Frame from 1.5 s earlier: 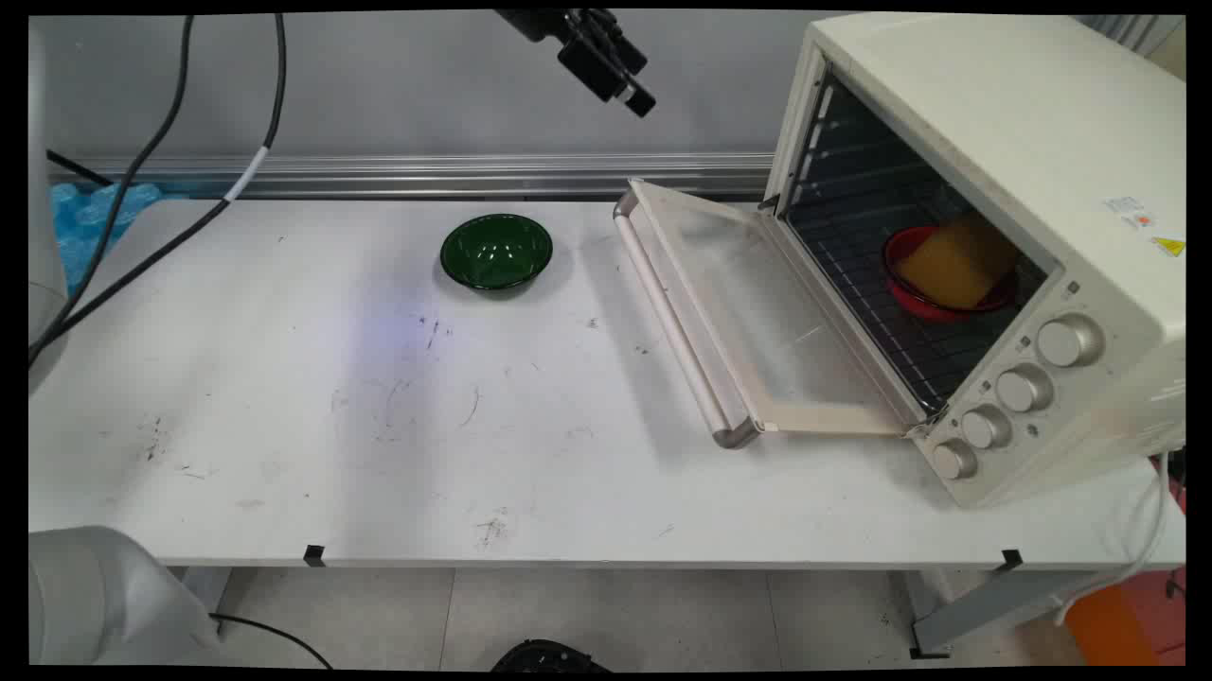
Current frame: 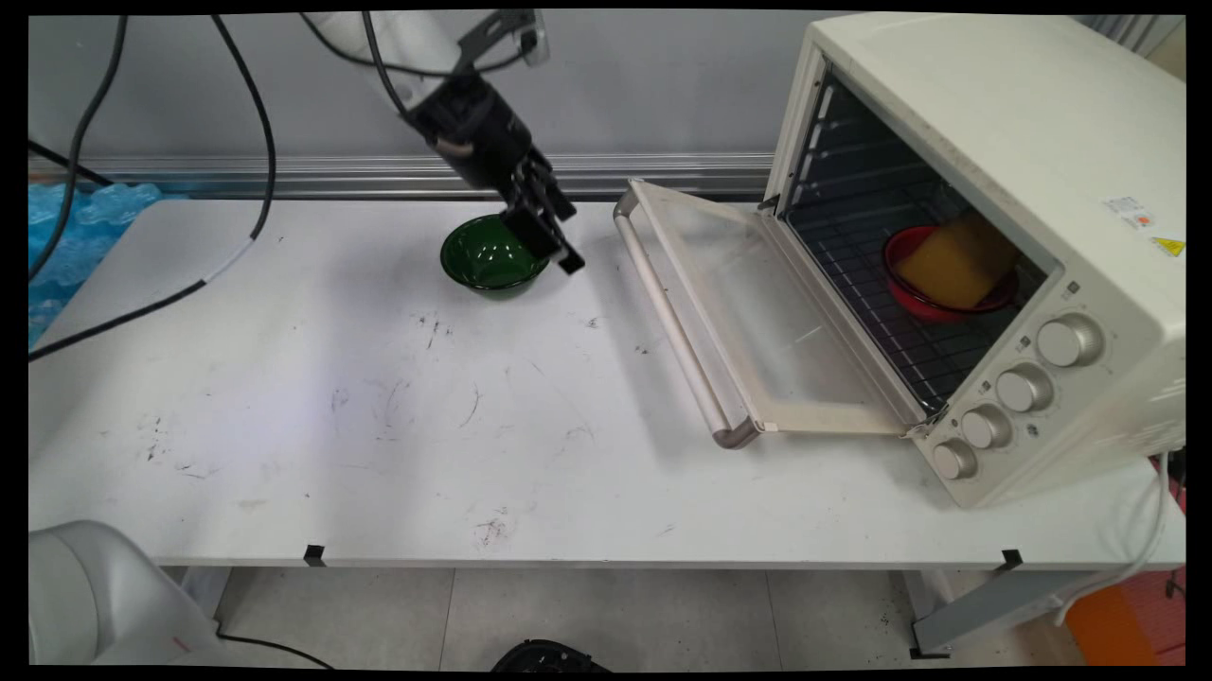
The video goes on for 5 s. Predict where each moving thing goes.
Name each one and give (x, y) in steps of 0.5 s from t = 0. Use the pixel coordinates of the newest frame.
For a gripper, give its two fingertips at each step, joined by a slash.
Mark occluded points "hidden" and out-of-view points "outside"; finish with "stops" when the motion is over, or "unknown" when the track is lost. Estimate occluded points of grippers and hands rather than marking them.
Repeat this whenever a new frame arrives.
glass oven door with handle: (756, 308) (756, 308) (756, 308) (756, 308) (756, 308) (756, 308) (759, 306) (769, 297) (782, 287) (795, 277) (815, 263)
black robot gripper: (574, 267)/(568, 212) (583, 317)/(576, 262) (608, 348)/(597, 293) (636, 359)/(627, 320) (655, 354)/(651, 344) (667, 355)/(663, 347) (677, 350)/(673, 341) (690, 334)/(686, 326) (708, 315)/(704, 307) (727, 297)/(723, 290) (756, 273)/(752, 265)

